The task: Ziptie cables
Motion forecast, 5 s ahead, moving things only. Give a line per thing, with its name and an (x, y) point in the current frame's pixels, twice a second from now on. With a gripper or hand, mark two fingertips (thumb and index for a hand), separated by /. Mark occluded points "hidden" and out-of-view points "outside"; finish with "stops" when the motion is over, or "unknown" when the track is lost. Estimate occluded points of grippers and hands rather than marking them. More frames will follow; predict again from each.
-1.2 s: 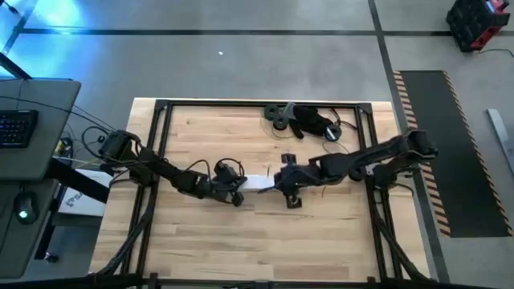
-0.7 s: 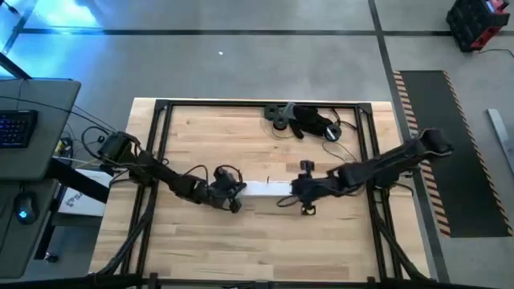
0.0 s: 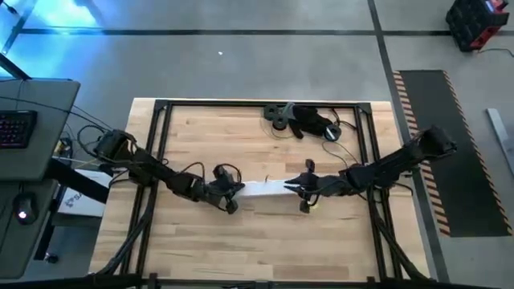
white bar with black zip ties: (255, 189) (253, 185) (249, 160) stops
left gripper: (245, 184)/(245, 186) (233, 199)/(233, 201) (231, 177)/(231, 178) (217, 170)/(217, 172) (208, 156)/(208, 158) (206, 153)/(206, 155) stops
right gripper: (284, 187)/(284, 182) (280, 197)/(281, 191) (290, 181)/(290, 177) (314, 183)/(314, 181) (322, 183)/(322, 181) stops

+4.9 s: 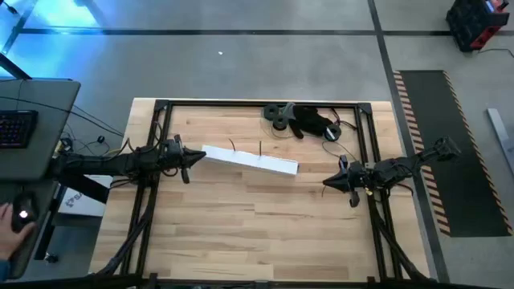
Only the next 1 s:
human hand: (35, 224)/(11, 205) (36, 217)/(15, 200) (37, 211)/(18, 195)

